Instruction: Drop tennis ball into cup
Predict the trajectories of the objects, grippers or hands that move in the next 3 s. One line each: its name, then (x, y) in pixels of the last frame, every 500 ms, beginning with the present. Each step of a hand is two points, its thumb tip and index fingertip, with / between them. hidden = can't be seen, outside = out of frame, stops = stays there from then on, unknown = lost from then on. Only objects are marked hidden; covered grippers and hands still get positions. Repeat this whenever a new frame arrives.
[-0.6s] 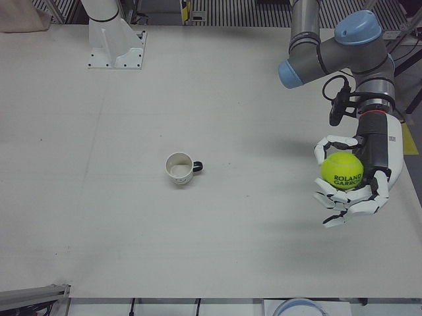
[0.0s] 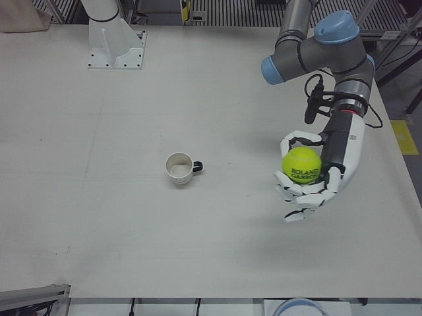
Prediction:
yellow tennis ball: (302, 165) (235, 159) (176, 153) (176, 159) (177, 164) (179, 168) (180, 171)
white five-fingered robot hand: (285, 157)/(276, 173) (226, 148)/(215, 163) (174, 140)/(160, 155) (166, 142)/(150, 165) (169, 146)/(152, 176) (211, 160)/(196, 192) (238, 169)/(224, 203)

